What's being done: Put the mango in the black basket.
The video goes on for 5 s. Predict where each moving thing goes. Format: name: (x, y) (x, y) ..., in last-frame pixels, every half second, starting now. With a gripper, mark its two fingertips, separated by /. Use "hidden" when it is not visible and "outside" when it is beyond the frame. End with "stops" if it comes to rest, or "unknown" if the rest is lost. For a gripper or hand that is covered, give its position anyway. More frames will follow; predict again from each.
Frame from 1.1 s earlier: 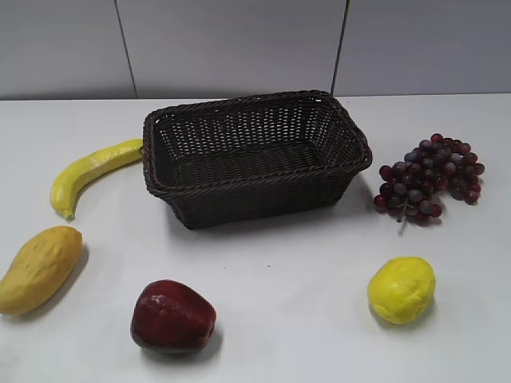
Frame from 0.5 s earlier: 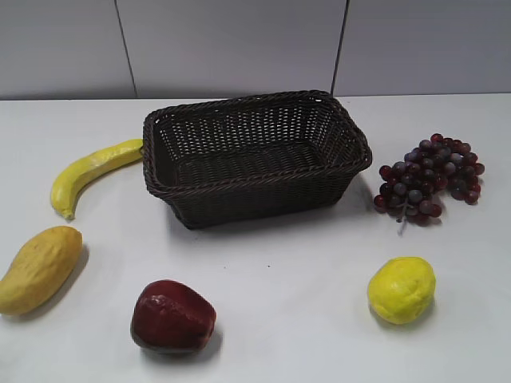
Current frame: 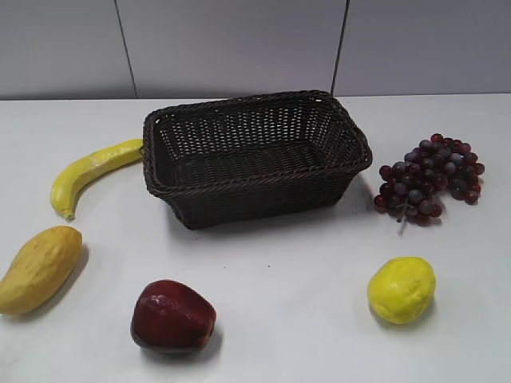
orange-yellow mango: (40, 270) (40, 270) (40, 270) (40, 270) (41, 251) (43, 191) (87, 130) (192, 99) (219, 139) (220, 161) (220, 161)
robot's left gripper: outside outside outside outside/(42, 267) (23, 258)/(66, 276) (27, 252)/(62, 265) (67, 90)/(105, 94) (194, 97)/(229, 105) (211, 132)/(249, 143) (198, 92)/(240, 109) (44, 7)/(94, 23)

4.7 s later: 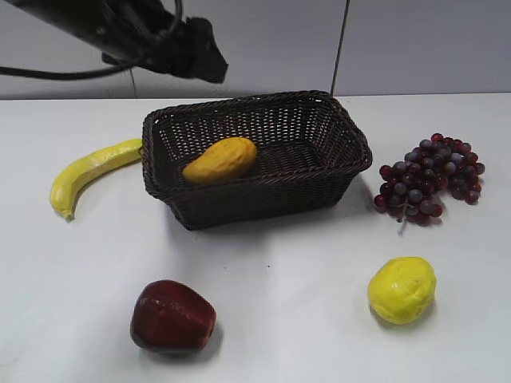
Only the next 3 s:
robot's left gripper: (172, 49)/(218, 69) outside outside outside stops

